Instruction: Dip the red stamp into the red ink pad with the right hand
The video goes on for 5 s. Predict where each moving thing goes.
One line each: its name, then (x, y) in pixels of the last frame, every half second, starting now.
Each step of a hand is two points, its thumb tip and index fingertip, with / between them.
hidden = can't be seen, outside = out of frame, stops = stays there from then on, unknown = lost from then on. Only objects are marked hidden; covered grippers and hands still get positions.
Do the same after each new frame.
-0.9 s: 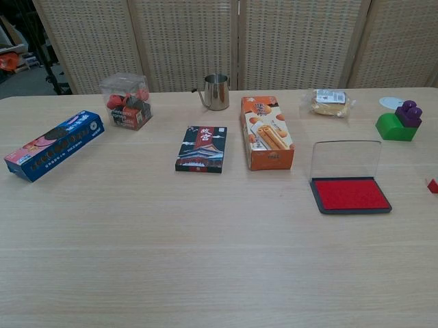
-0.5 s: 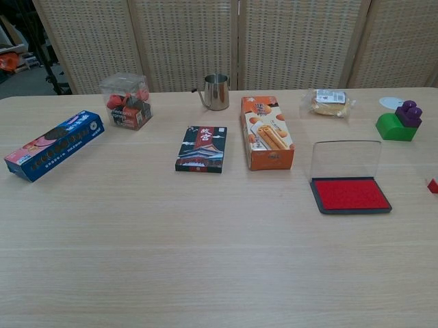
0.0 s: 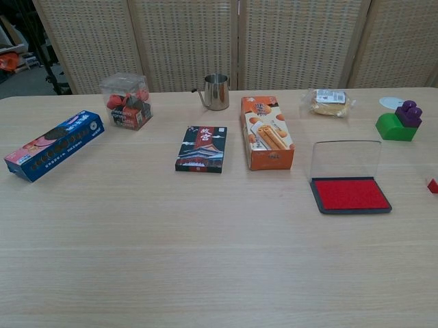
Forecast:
white stamp with red base: (436, 181) (436, 181) (436, 181) (436, 181) (436, 181) (436, 181) (436, 181) (437, 174) (409, 146) (363, 157) (338, 168)
right robot hand: outside outside (437, 154)/(430, 133) outside outside outside outside outside (422, 141)/(414, 130) (373, 152)/(366, 142) (346, 163)/(339, 153)

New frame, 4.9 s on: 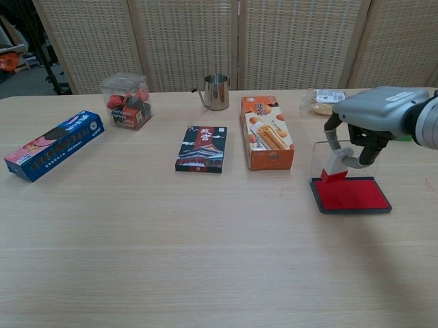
white stamp with red base: (337, 165) (345, 176) (351, 184) (353, 186) (356, 188) (357, 167) (413, 150) (423, 170) (422, 178) stops
right robot hand: (344, 161)/(337, 151) (352, 172)/(345, 163) (357, 181)/(350, 171) (359, 184)/(352, 174) (361, 189)/(353, 178) (364, 166)/(357, 154) (420, 148)/(413, 136) (431, 169)/(424, 157) (432, 177)/(424, 166) (433, 177)/(426, 165) (433, 178)/(428, 163)

